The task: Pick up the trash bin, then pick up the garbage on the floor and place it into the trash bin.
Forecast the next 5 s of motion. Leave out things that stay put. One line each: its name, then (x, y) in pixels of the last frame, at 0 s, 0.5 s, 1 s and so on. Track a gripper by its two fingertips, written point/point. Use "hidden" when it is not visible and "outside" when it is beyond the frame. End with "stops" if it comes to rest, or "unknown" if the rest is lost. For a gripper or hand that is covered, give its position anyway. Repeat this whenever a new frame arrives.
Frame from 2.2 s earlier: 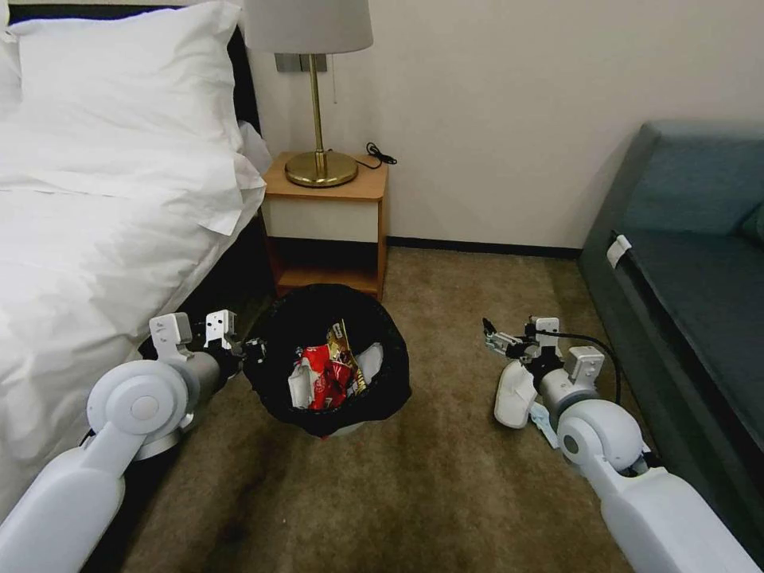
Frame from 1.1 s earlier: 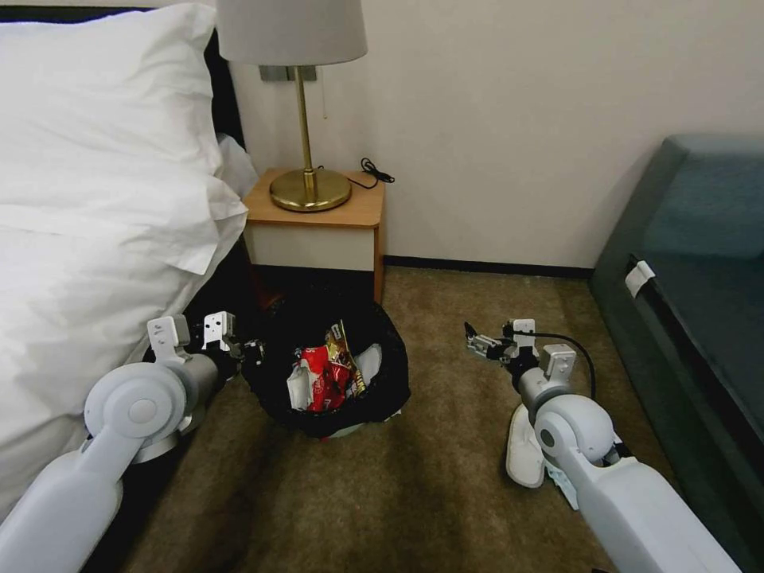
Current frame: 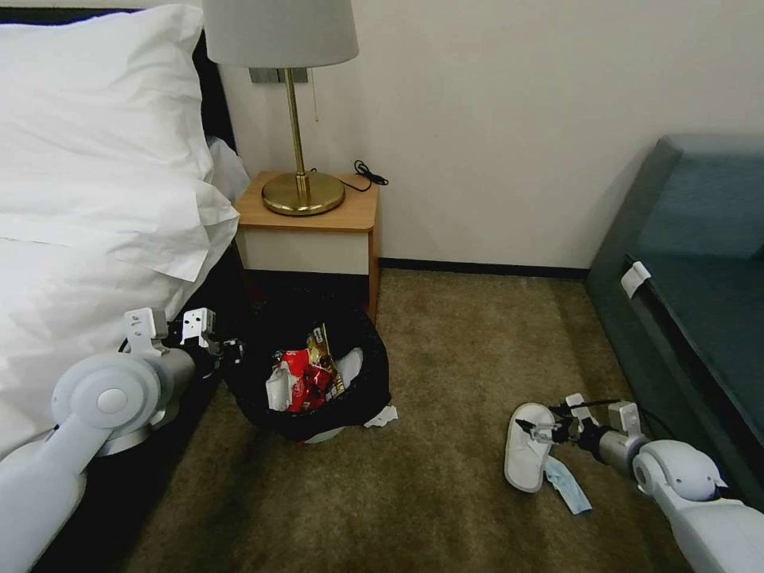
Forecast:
light blue face mask: (567, 485) (567, 485) (567, 485) (567, 485) (567, 485) (572, 473) (581, 451) (584, 396) (551, 328) (494, 277) (448, 247)
robot's right gripper: (551, 410)/(518, 422) (557, 447)/(526, 464) (572, 465)/(540, 482) (574, 466)/(544, 483) (562, 474)/(548, 482) (557, 475)/(557, 475) (569, 456)/(569, 456) (590, 404)/(590, 404) (569, 332)/(569, 332) (513, 289)/(512, 289) (447, 241)/(447, 241)

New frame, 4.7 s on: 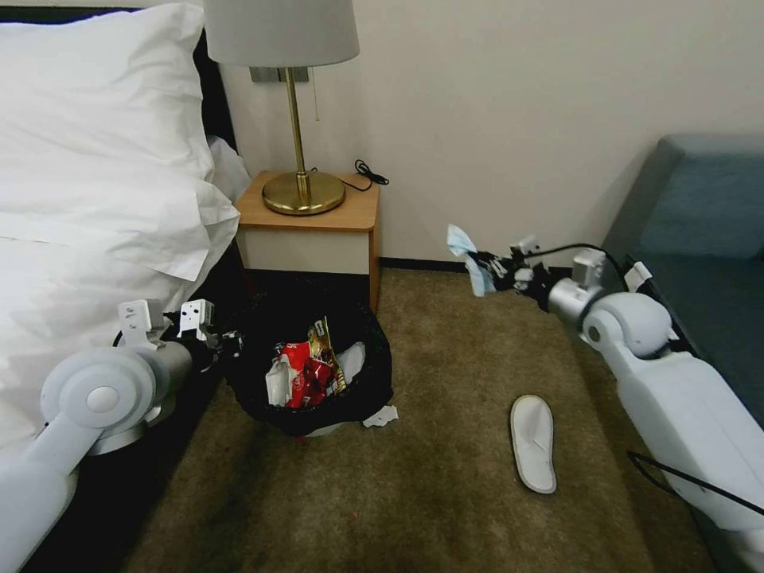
light blue face mask: (472, 259) (414, 240) (349, 248) (331, 285) (338, 314) (334, 333) (335, 347) (334, 347) (333, 345) stops
robot's right gripper: (484, 264)/(484, 264) (426, 235)/(425, 235) (341, 234)/(341, 234) (330, 283)/(329, 283) (338, 308)/(338, 308) (334, 328)/(334, 329) (345, 315)/(329, 333) (373, 262)/(336, 285) (448, 264)/(411, 281) (500, 326)/(465, 341) (545, 365)/(506, 373)

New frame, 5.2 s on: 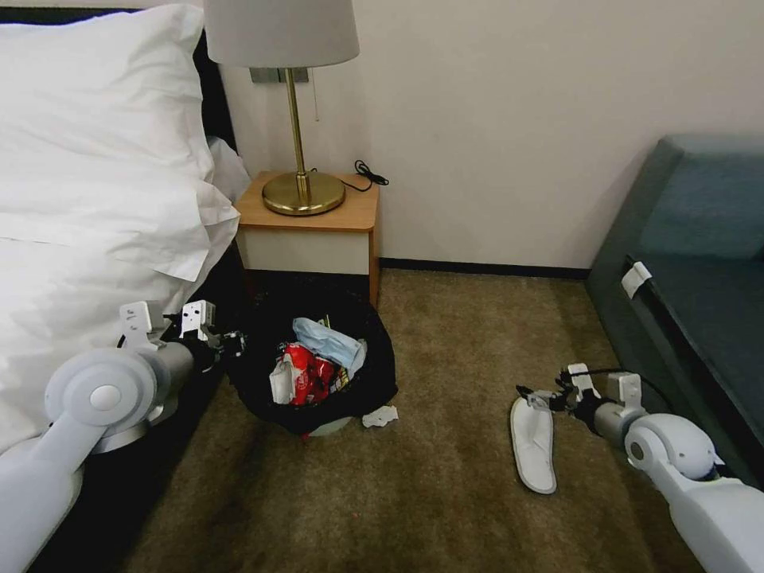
white slipper: (534, 444) (534, 444) (534, 444) (534, 444) (534, 444) (534, 443) (534, 441) (533, 439) (532, 437) (532, 430) (551, 398)
robot's right gripper: (555, 378)/(516, 384) (565, 420)/(524, 421) (554, 441)/(513, 440) (538, 440)/(499, 437) (557, 438)/(516, 435) (539, 442)/(499, 438) (556, 443)/(515, 440) (554, 443)/(519, 440) (544, 439)/(531, 438) (536, 436)/(536, 436) (552, 412)/(552, 412)

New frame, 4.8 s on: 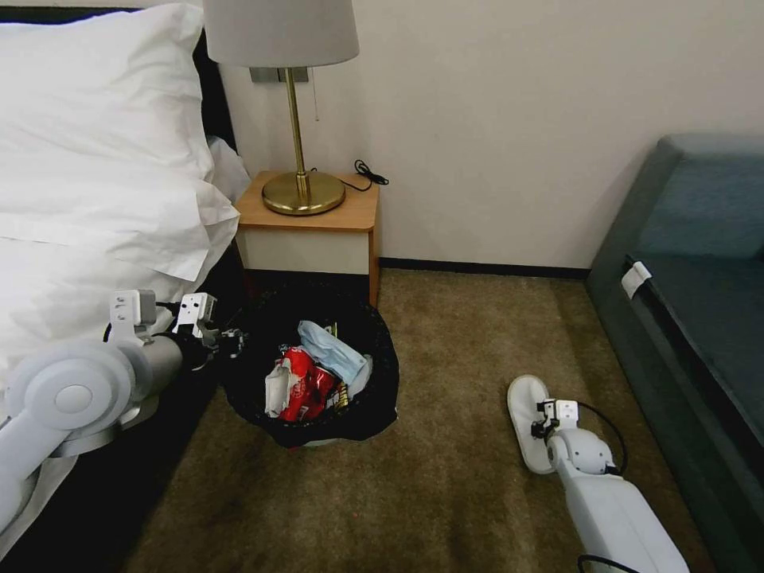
trash bin with black liner: (310, 365) (312, 362) (314, 363) (315, 361) (318, 361) (318, 358) (318, 353) (317, 349) stops
light blue face mask: (332, 350) (333, 345) (335, 347) (336, 345) (339, 346) (338, 344) (340, 340) (339, 338) stops
white slipper: (532, 424) (578, 358) (531, 242) (445, 194) (366, 195) (324, 231) (310, 267) (306, 286) (309, 293) (310, 295) (306, 315)
robot's left gripper: (250, 334)/(252, 334) (250, 330)/(252, 330) (254, 334)/(255, 334) (254, 334)/(256, 334) (260, 334)/(261, 333) (259, 335)/(260, 335) (258, 329)/(260, 329) (257, 327)/(259, 326) stops
robot's right gripper: (542, 424)/(542, 424) (588, 363)/(588, 363) (550, 250)/(550, 250) (471, 192)/(471, 192) (371, 208)/(371, 208) (334, 230)/(334, 230) (324, 277)/(324, 277) (329, 290)/(329, 290) (338, 297)/(332, 302) (349, 276)/(318, 293) (366, 258)/(323, 278)

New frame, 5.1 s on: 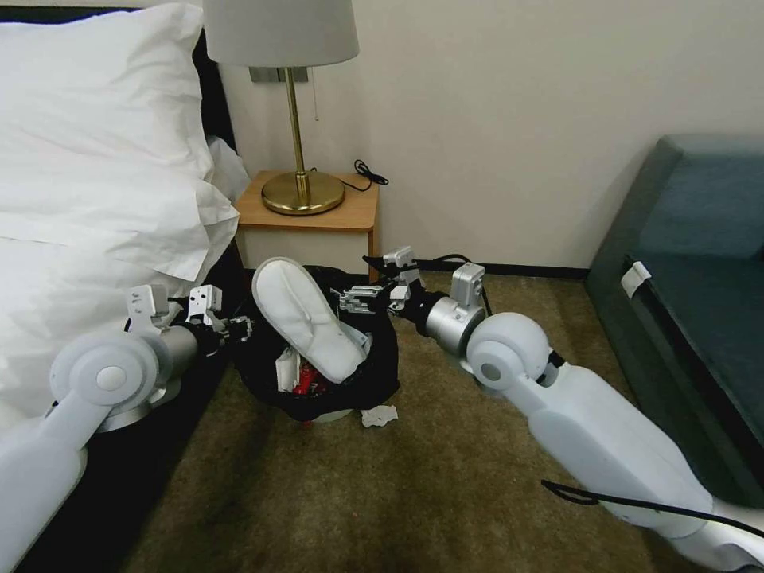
trash bin with black liner: (315, 345) (313, 340) (310, 341) (306, 343) (302, 346) (303, 347) (303, 347) (303, 342) (301, 338) (305, 337) (308, 337)
light blue face mask: (338, 334) (334, 327) (329, 327) (324, 329) (319, 331) (320, 334) (321, 334) (320, 329) (317, 324) (320, 323) (324, 322)
white slipper: (306, 319) (300, 316) (294, 317) (288, 319) (282, 322) (283, 324) (284, 325) (283, 319) (280, 316) (283, 314) (287, 314)
crumpled white tissue: (376, 415) (376, 415) (376, 416) (376, 418) (376, 419) (375, 427) (375, 440) stops
robot's left gripper: (258, 322)/(259, 321) (252, 319)/(253, 319) (241, 316)/(242, 315) (229, 318)/(230, 317) (230, 327)/(231, 326) (235, 329)/(236, 329) (235, 330)/(237, 330) (234, 327)/(235, 327) stops
robot's right gripper: (366, 260)/(323, 280) (424, 239)/(381, 255) (464, 284)/(424, 296) (524, 313)/(479, 320) (530, 312)/(484, 318) (523, 311)/(478, 319) (511, 315)/(467, 323) (480, 325)/(445, 342) (457, 356)/(431, 378) (426, 378)/(406, 405) (391, 395)/(374, 423)

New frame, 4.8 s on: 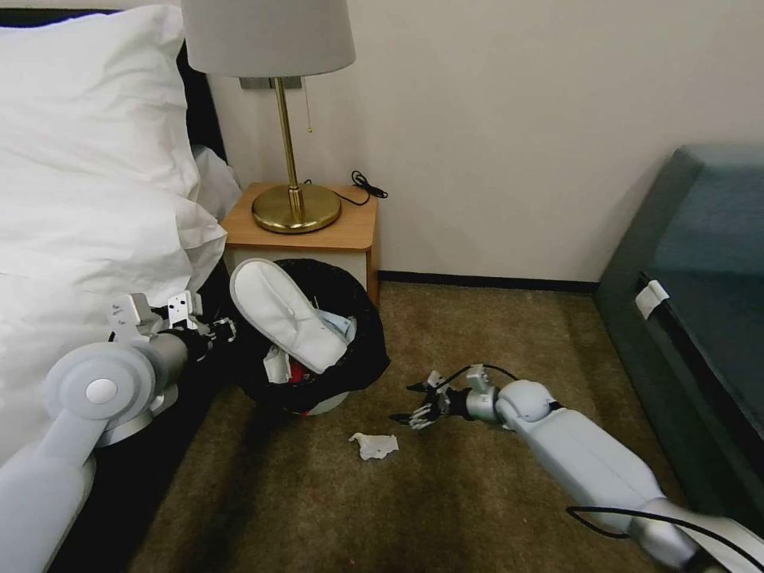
crumpled white tissue: (375, 445) (375, 445) (375, 445) (375, 445) (375, 445) (374, 446) (372, 446) (378, 430) (420, 421) (437, 413) (464, 376)
robot's right gripper: (410, 389)/(393, 417) (377, 406)/(361, 436) (380, 421)/(367, 454) (382, 431)/(370, 465) (386, 437)/(376, 466) (385, 443)/(379, 460) (384, 448)/(381, 455) (384, 433)/(381, 440) (421, 416)/(418, 420) (436, 410)/(436, 410) (469, 369)/(469, 369)

